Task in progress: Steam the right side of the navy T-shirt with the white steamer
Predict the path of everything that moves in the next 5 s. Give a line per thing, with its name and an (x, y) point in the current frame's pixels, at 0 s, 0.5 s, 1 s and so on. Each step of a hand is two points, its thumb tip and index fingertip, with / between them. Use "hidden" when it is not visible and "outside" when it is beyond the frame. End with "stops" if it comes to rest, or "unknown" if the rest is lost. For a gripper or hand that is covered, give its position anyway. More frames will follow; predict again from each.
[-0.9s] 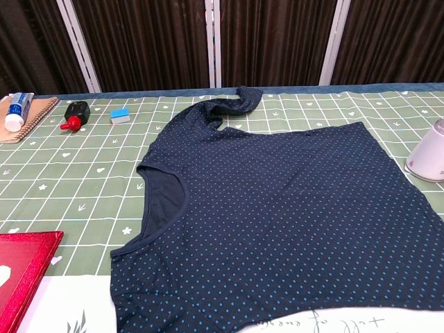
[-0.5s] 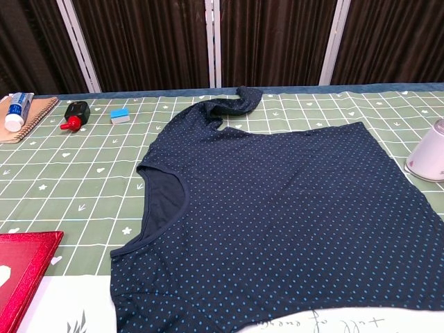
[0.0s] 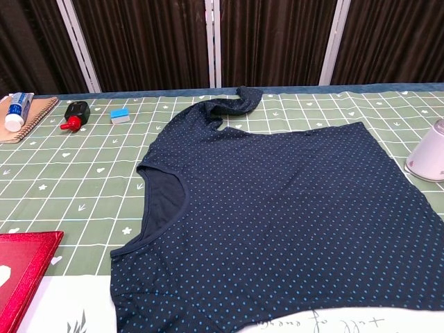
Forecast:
white handheld steamer: (441, 150) (441, 150) (441, 150) (441, 150) (441, 150) (442, 148) (428, 135) (370, 126) (304, 151) (291, 177) (317, 185)
white and black robot hand: outside outside outside outside outside outside outside (396, 123)/(381, 103) (326, 144)/(306, 124) (311, 169)/(290, 147) (338, 179)/(317, 157)

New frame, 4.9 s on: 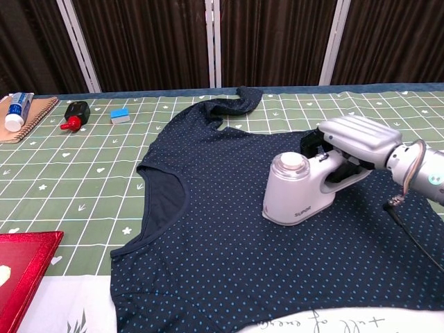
white handheld steamer: (307, 186) (354, 183) (341, 194) (321, 211) (317, 219) (362, 200) (335, 216) (311, 239) (365, 216) (409, 179) (423, 132)
white and black robot hand: (328, 180)/(307, 158) (379, 178)/(356, 155) (366, 187)/(339, 164) (348, 202)/(318, 180) (347, 209)/(314, 187) (391, 192)/(361, 171) (367, 208)/(335, 186) (345, 226)/(310, 204) (398, 205)/(365, 183) (438, 170)/(412, 145) (443, 125)/(427, 103)

